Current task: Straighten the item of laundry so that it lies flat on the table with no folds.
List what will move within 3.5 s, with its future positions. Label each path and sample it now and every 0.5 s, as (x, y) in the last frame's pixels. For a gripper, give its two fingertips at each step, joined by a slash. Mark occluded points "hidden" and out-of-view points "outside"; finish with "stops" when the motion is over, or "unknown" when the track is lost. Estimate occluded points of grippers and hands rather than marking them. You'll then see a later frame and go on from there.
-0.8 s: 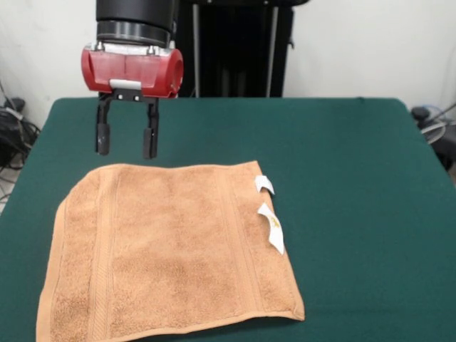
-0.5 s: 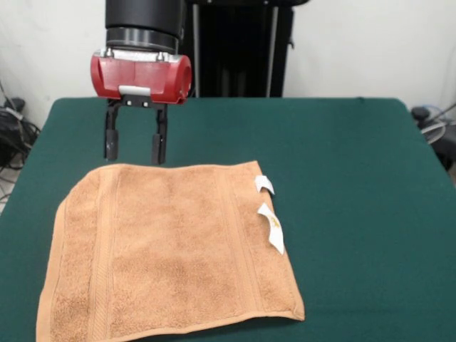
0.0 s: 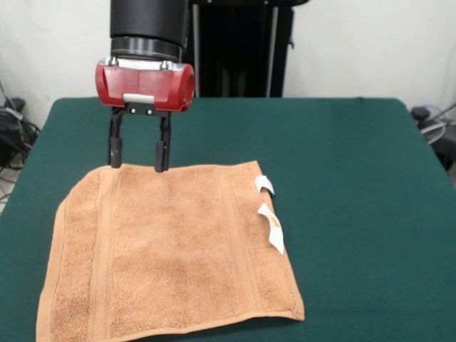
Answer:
gripper: (160, 168)/(125, 165) (164, 169)/(130, 166) (161, 166)/(127, 163) (151, 155)/(115, 150) (142, 149)/(106, 144) (136, 149)/(99, 143) (131, 149)/(93, 143) (131, 149)/(94, 144)

